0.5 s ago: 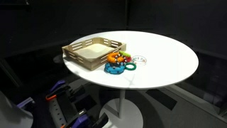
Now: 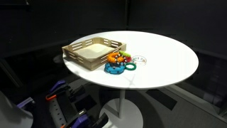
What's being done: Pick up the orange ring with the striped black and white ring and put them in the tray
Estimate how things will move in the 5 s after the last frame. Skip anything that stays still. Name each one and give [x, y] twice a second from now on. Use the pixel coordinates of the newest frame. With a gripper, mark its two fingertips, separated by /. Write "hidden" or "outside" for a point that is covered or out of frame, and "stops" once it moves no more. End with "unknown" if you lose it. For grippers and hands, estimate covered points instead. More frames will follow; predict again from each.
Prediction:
gripper: outside outside outside/[90, 1] [112, 17]/[98, 17] [113, 20]/[99, 20] [115, 31]/[101, 30] [121, 48]/[108, 45] [124, 59]/[111, 54] [128, 58]/[115, 53] [126, 58]/[114, 54] [124, 61]/[115, 57]

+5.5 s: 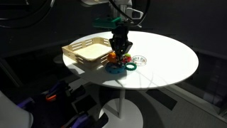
orange ring: [115, 58] [115, 53] [116, 48] [109, 41] [101, 40] [95, 45] [93, 50] [93, 54] stops
black and white striped ring: [122, 60] [123, 55] [124, 49] [117, 41] [107, 39] [101, 44] [99, 50] [98, 53] stops
gripper: [121, 61]/[118, 60] [121, 59]/[119, 58] [121, 50]/[120, 49] [116, 40]/[114, 40] [104, 40]/[103, 40] [99, 46]/[97, 45] [97, 51]/[96, 51] [100, 52]/[93, 50] [105, 48]/[95, 45] [108, 38]/[97, 36] [108, 20]/[96, 20]

